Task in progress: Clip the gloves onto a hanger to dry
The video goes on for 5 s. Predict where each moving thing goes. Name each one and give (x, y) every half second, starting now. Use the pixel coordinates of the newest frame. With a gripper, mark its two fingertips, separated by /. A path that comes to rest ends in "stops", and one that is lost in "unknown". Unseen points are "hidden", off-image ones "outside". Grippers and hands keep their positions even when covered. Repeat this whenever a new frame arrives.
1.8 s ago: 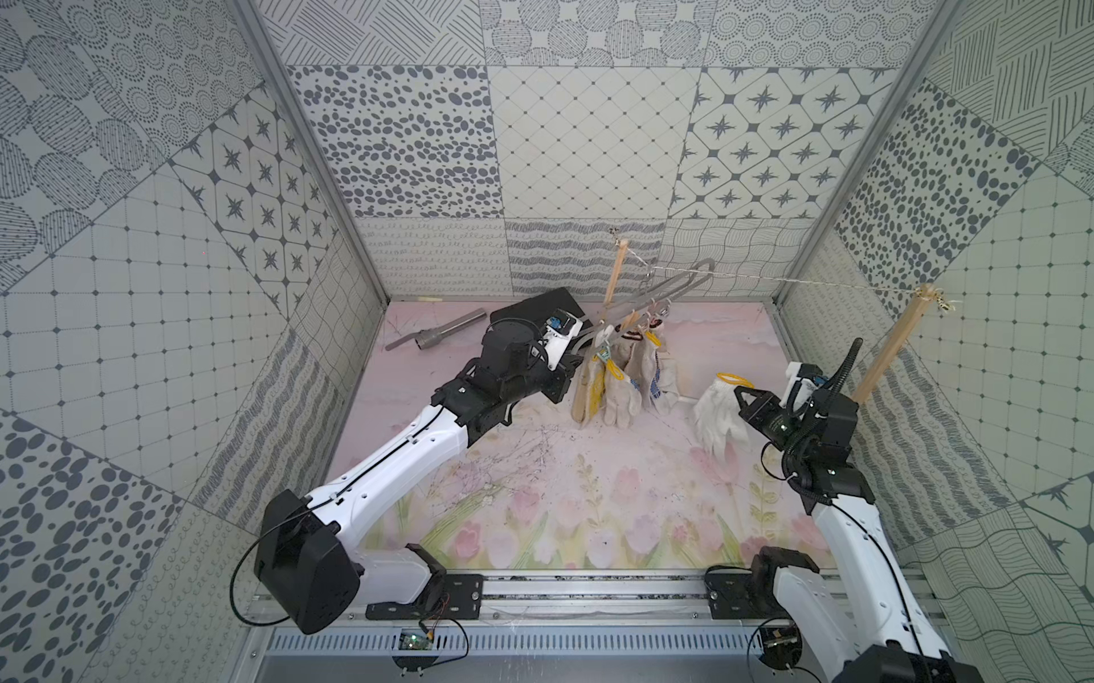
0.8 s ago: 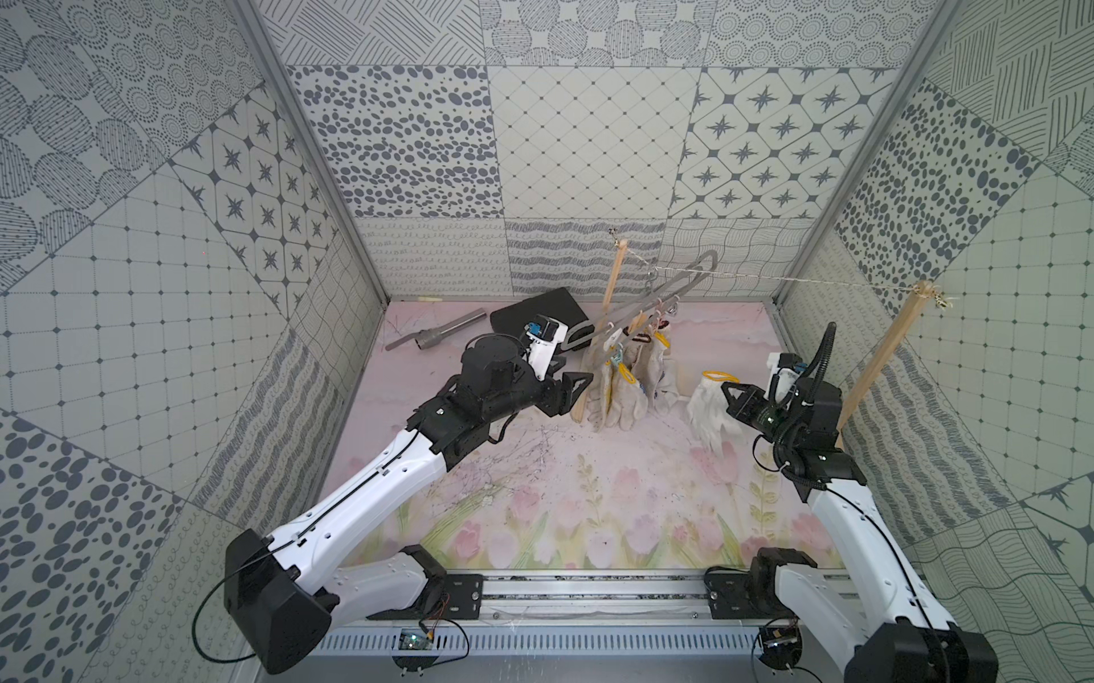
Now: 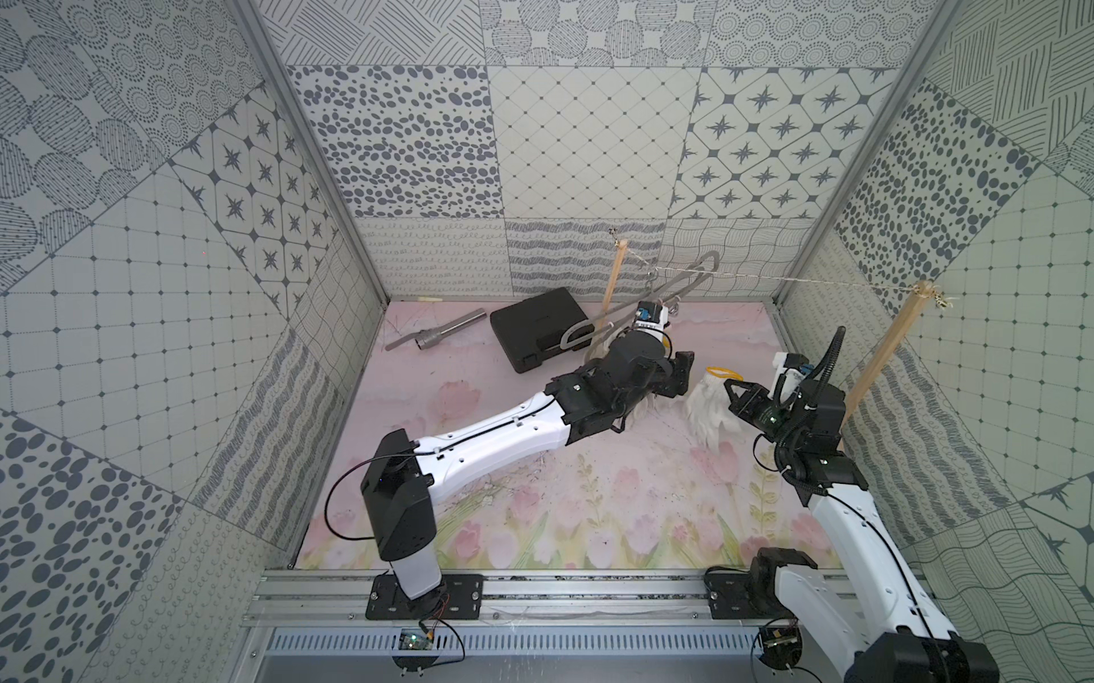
left gripper: (689, 352)/(692, 360) (718, 343)/(723, 353) (709, 333)/(718, 343) (690, 338)/(698, 348) (671, 343)/(678, 353) (636, 344)/(641, 354) (600, 340)/(604, 350) (595, 335)/(600, 345) (598, 335)/(602, 345) (644, 343)/(649, 353) (669, 348)/(675, 358)

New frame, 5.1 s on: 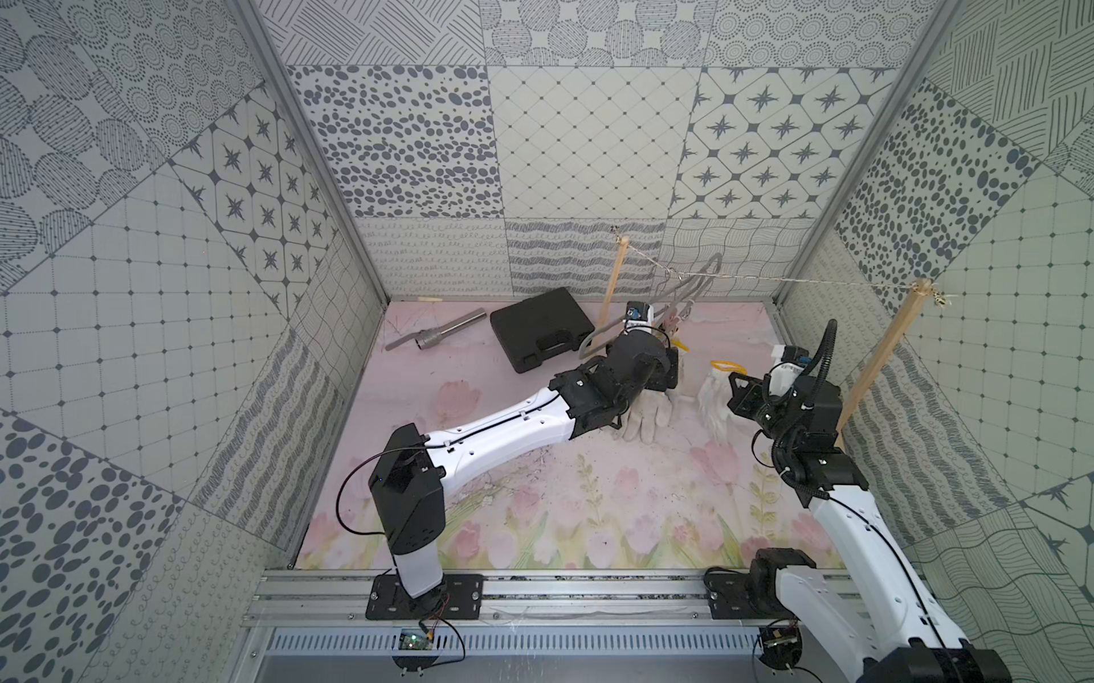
left gripper: (673, 348)/(679, 359) (636, 340)/(641, 350) (635, 339)/(640, 349) (635, 338)/(639, 349) (634, 336)/(638, 348) (665, 346)/(665, 358) (695, 355)/(693, 368) (728, 368)/(724, 382) (711, 389)/(706, 403) (733, 378)/(727, 394) (749, 364)/(746, 380)

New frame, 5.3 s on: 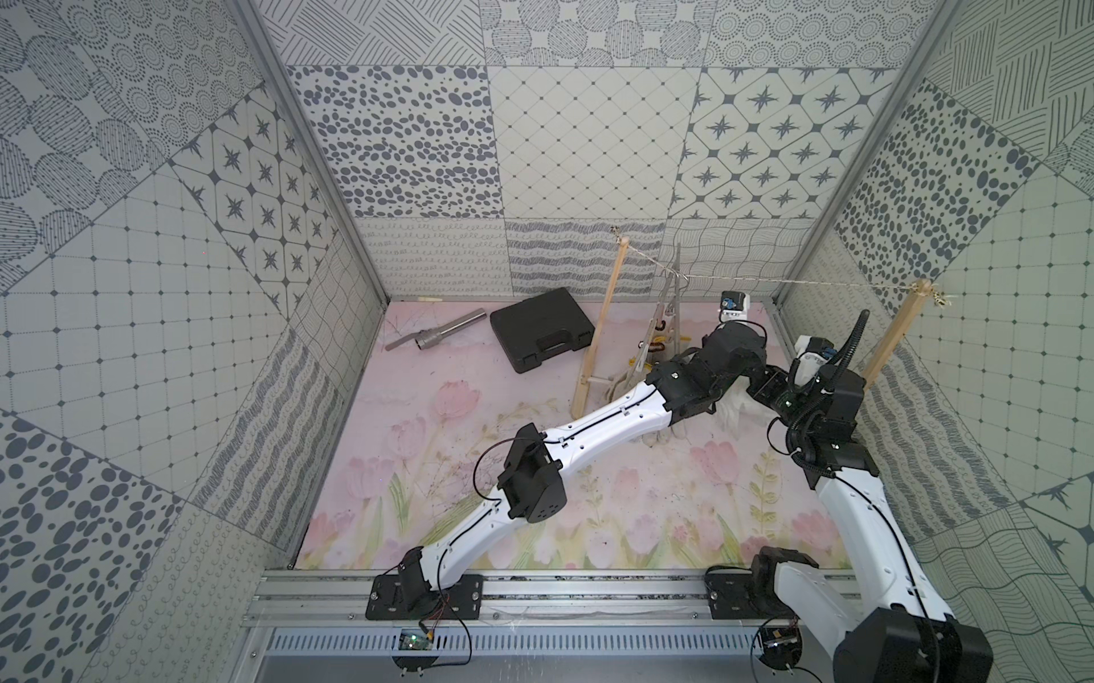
white glove with yellow cuff: (740, 393) (717, 389) (687, 389) (678, 392) (670, 396) (664, 394) (658, 392) (648, 382) (637, 376) (626, 385) (623, 388)
grey clip hanger: (663, 304) (644, 305) (608, 301) (617, 301) stops
wooden drying rack with string: (738, 350) (735, 348) (716, 336) stops
bunch of soiled work gloves: (655, 389) (637, 382) (603, 376) (603, 381) stops
left gripper: (757, 353)/(759, 367) (699, 338)/(704, 348) (650, 333)/(654, 345) (659, 343)/(666, 351) (663, 361)/(672, 371) (665, 371)/(675, 384) (661, 370)/(666, 376) (658, 356)/(661, 362) (649, 347)/(652, 352) (638, 355)/(642, 360) (635, 362)/(638, 367)
right gripper: (749, 364)/(747, 371) (729, 361)/(729, 367) (697, 364)/(697, 369) (688, 367)/(688, 372) (680, 374)/(680, 379) (677, 370)/(677, 375) (671, 366)/(670, 371) (683, 344)/(671, 354) (679, 319)/(662, 333) (671, 311)/(656, 324) (660, 308)/(645, 325)

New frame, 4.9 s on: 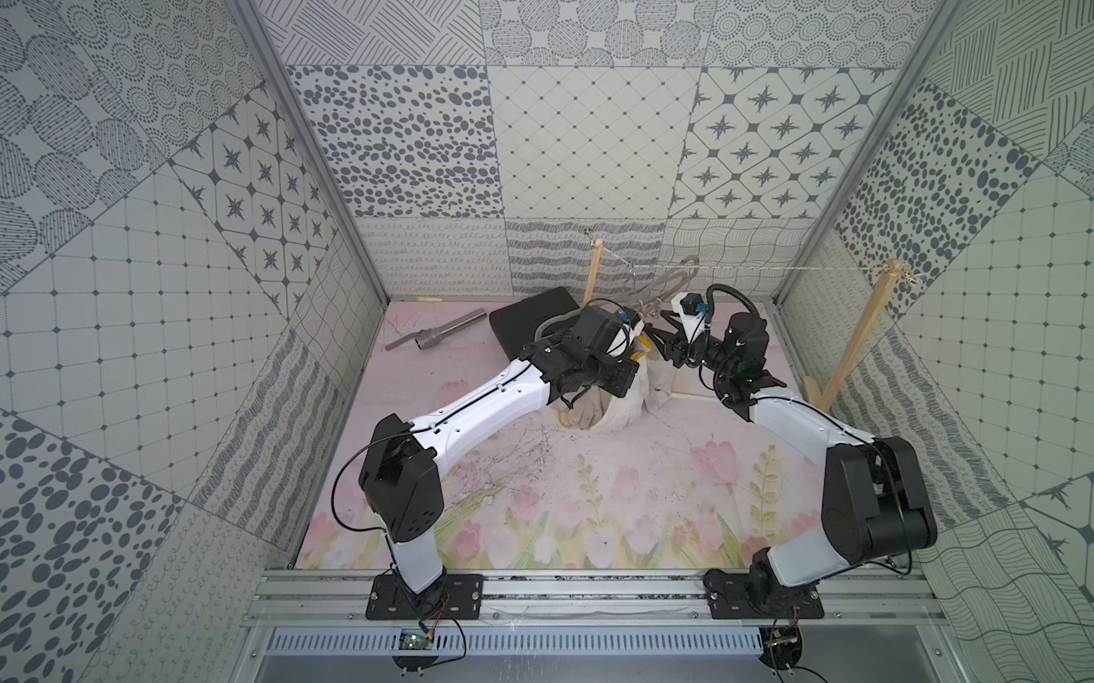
white glove with yellow cuff: (624, 388) (622, 389) (625, 388) (627, 388) (643, 385) (649, 385) (653, 388) (653, 391) (656, 387) (659, 381) (659, 377)
grey clip hanger: (617, 301) (617, 301) (618, 303) (619, 306) (624, 314) stops
left gripper: (636, 360)/(639, 365) (632, 365)/(636, 371) (636, 365)/(639, 371) (639, 365)/(643, 371) (660, 363)/(664, 368) (665, 361)/(669, 366) (667, 366)/(671, 372) (666, 371)/(670, 376) (669, 374)/(672, 379) (677, 380)/(680, 386) (677, 377)/(680, 384)
right gripper: (660, 311)/(644, 328) (660, 302)/(646, 316) (661, 306)/(649, 317) (662, 309)/(651, 318) (674, 326)/(662, 335) (678, 335)/(666, 344) (677, 338)/(665, 345) (680, 338)/(670, 345) (690, 335)/(681, 341) stops

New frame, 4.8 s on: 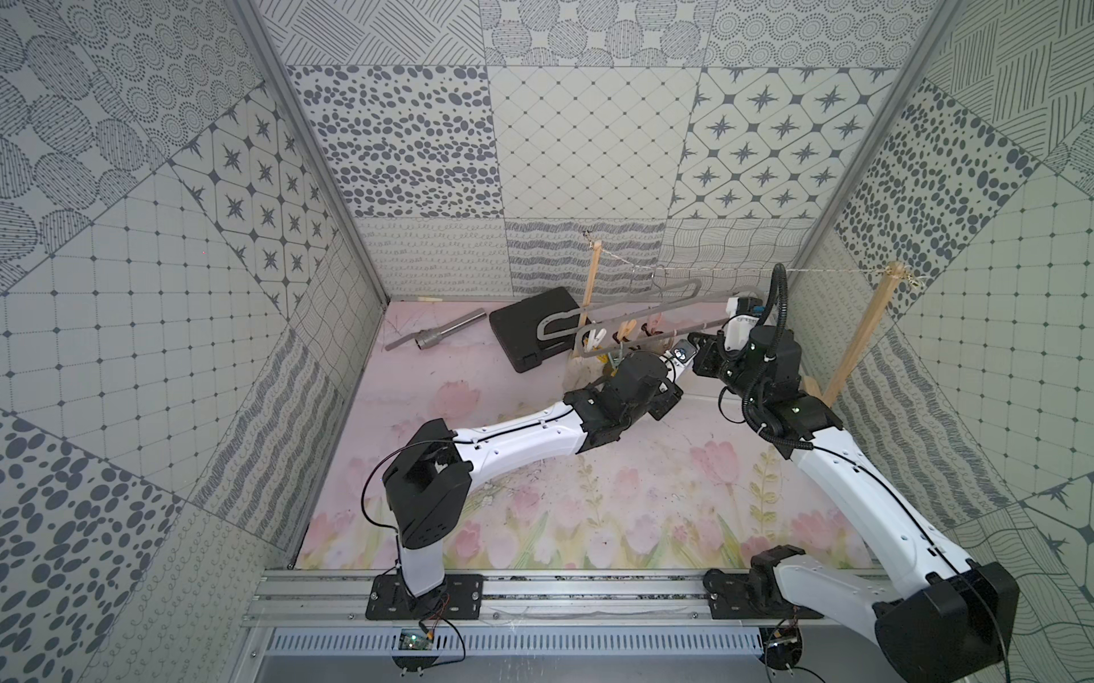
left gripper: (679, 381)/(682, 388) (673, 371)/(677, 377) (687, 364)/(691, 371) (654, 365)/(658, 371) (646, 363)/(650, 368) (649, 362)/(652, 367) (650, 362)/(653, 367) (650, 363)/(654, 368) (651, 363)/(655, 368) (649, 362)/(654, 368) (639, 370)/(649, 379)
right gripper: (694, 333)/(687, 340) (696, 328)/(687, 336) (704, 328)/(694, 336) (690, 336)/(684, 342) (683, 338)/(678, 343) (682, 338)/(677, 343) (682, 337)/(677, 343) (680, 338)/(675, 345) (675, 342)/(669, 349) (674, 346)/(667, 355) (679, 352)/(680, 371)

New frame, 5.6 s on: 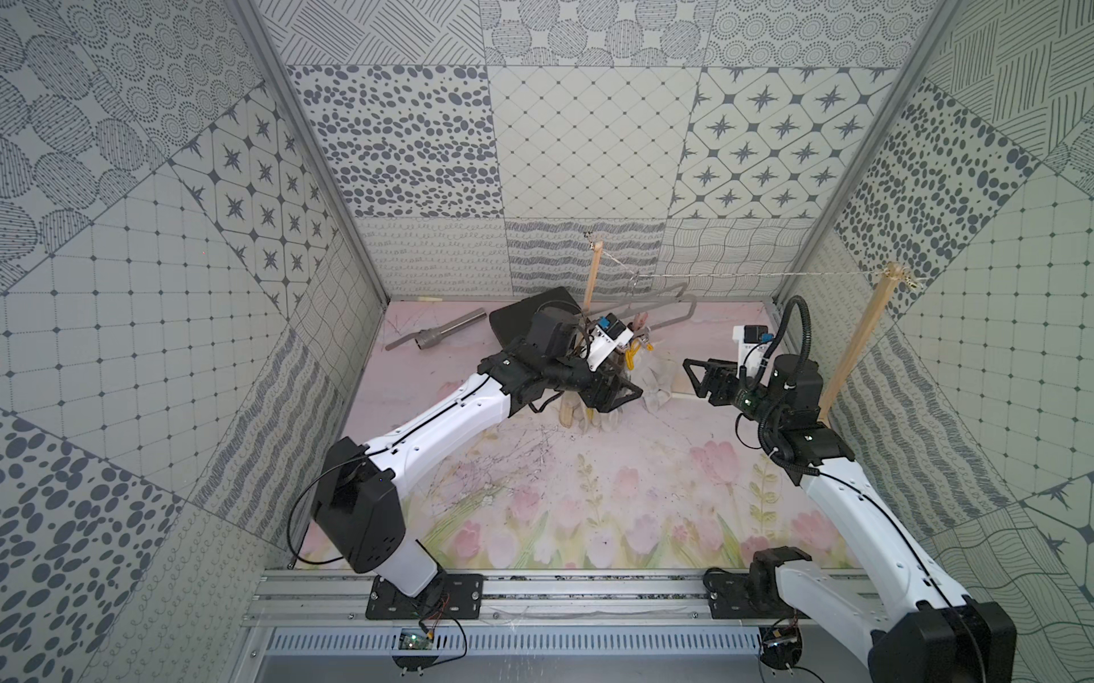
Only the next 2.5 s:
white glove with yellow cuff: (641, 374) (615, 408) (638, 379) stops
grey clip hanger: (619, 314) (610, 338) (609, 328) stops
bunch of soiled work gloves: (591, 381) (573, 393) (583, 401) stops
left gripper: (627, 379)/(643, 393) (564, 386)/(586, 396) (513, 389)/(540, 379) (455, 403)/(475, 401) (453, 388)/(475, 384) (431, 362)/(458, 353)
right gripper: (686, 359)/(694, 391) (696, 376)/(703, 406) (699, 365)/(704, 400) (711, 381)/(709, 412) (704, 391)/(700, 420) (701, 384)/(697, 413)

